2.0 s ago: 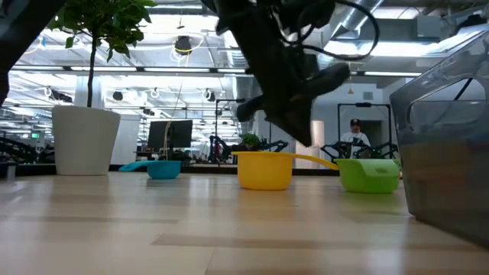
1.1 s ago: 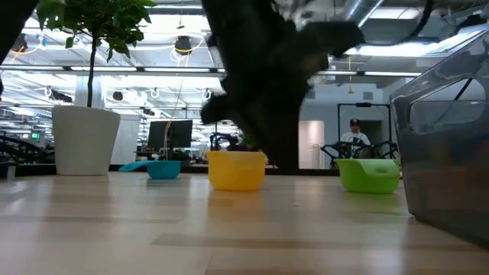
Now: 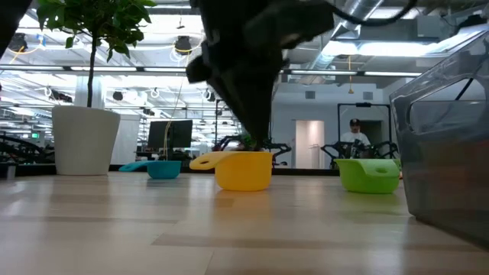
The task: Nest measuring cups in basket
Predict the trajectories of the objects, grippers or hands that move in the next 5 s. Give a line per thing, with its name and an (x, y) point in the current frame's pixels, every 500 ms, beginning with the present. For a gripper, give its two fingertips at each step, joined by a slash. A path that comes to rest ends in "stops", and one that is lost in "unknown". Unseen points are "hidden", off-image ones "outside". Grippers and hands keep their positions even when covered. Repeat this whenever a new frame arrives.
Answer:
yellow measuring cup: (239, 170) (235, 169) (231, 169) (226, 168) (222, 168) (220, 168) (223, 168) (243, 167) (262, 167) (294, 128) (359, 49)
robot's left gripper: (258, 139)/(258, 139) (214, 168)/(214, 168) (175, 112)/(175, 112) (56, 65)/(56, 65) outside outside outside outside outside outside outside
robot's right gripper: outside outside outside (371, 10)/(371, 13) (290, 115)/(291, 116) (198, 99)/(204, 109) (188, 168)/(201, 175) (196, 177)/(206, 183) (248, 193)/(248, 193) (311, 146)/(310, 146) (399, 50)/(397, 51)

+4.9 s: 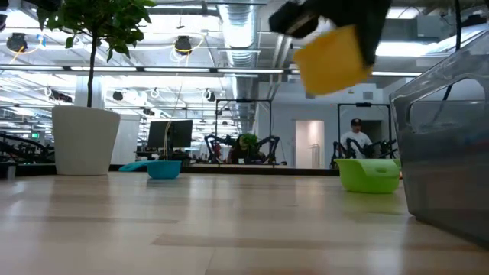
yellow measuring cup: (333, 61) (463, 2) hidden hidden hidden hidden hidden hidden hidden hidden (479, 92)
robot's left gripper: outside outside (30, 82)/(30, 82) (29, 81)/(29, 81) (31, 81)/(31, 81) (39, 79)/(39, 79) (39, 79)/(39, 79) (39, 79)/(39, 79) (46, 78)/(46, 78) (54, 76)/(54, 76) (66, 76)/(66, 76)
robot's right gripper: (376, 72)/(374, 72) outside outside outside outside outside outside outside outside outside outside

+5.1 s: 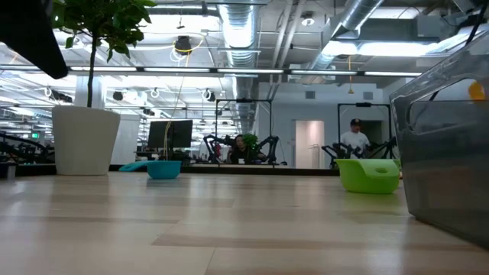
yellow measuring cup: (479, 92) (477, 96) (477, 96) (477, 96) (476, 93) (475, 88) (474, 82) (473, 82) (472, 81) (473, 82) (471, 110)
robot's left gripper: (65, 76)/(65, 76) (76, 73)/(76, 73) (78, 72)/(78, 72) (78, 75)/(78, 75) (62, 130)/(62, 130) (73, 92)/(73, 92) (78, 93)/(78, 93) outside outside outside outside
robot's right gripper: outside outside outside outside outside outside outside/(487, 116) (482, 103)/(481, 103) (484, 104)/(483, 103) (482, 104)/(481, 104) outside/(487, 104)

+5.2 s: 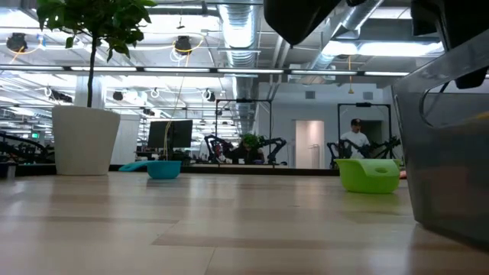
robot's left gripper: outside outside outside outside (154, 54)/(154, 54) (99, 110)/(99, 110) (123, 94)/(123, 94) (129, 80)/(129, 80) (138, 83)/(138, 83) (141, 80)/(141, 80) (142, 79)/(142, 79)
robot's right gripper: (481, 98)/(479, 100) outside outside outside (371, 58)/(372, 58) (348, 86)/(349, 86) (383, 126)/(384, 127) (368, 116)/(369, 114) (367, 123)/(368, 124) (365, 135)/(371, 139) (367, 138)/(388, 143)

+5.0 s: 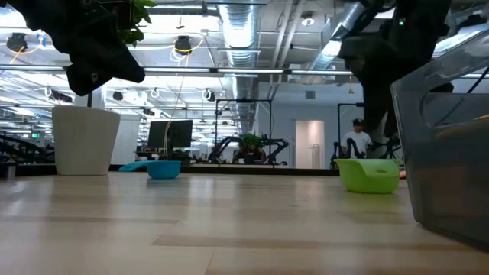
green measuring cup: (369, 175) (362, 176) (364, 176) (358, 176) (358, 176) (358, 176) (360, 161) (383, 62) hidden hidden (466, 7)
robot's right gripper: (367, 138)/(388, 143) (363, 179)/(383, 178) (360, 180)/(378, 180) (345, 128)/(355, 129) (339, 134)/(328, 135) (346, 181)/(332, 179) (349, 191)/(348, 191) (357, 89)/(358, 90) outside outside outside

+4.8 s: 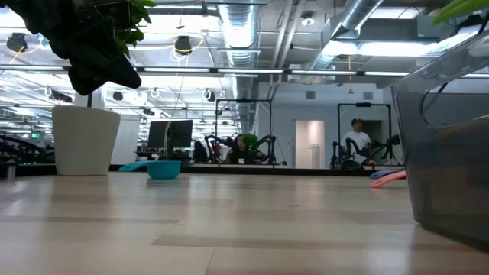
green measuring cup: (466, 7) hidden (478, 120) stops
robot's left gripper: (139, 85)/(139, 85) (139, 85)/(139, 85) (139, 85)/(139, 85) (139, 85)/(139, 85) (136, 85)/(136, 85) (173, 84)/(173, 83) (219, 80)/(222, 74) (203, 111)/(207, 112) (208, 110)/(215, 111) (182, 108)/(188, 111) (164, 111)/(169, 116)
robot's right gripper: outside outside outside outside (333, 30)/(339, 34) (361, 34)/(364, 34) (408, 70)/(412, 69) (417, 85)/(420, 85) (418, 97)/(420, 96) (433, 113)/(434, 110) (432, 124)/(433, 122)

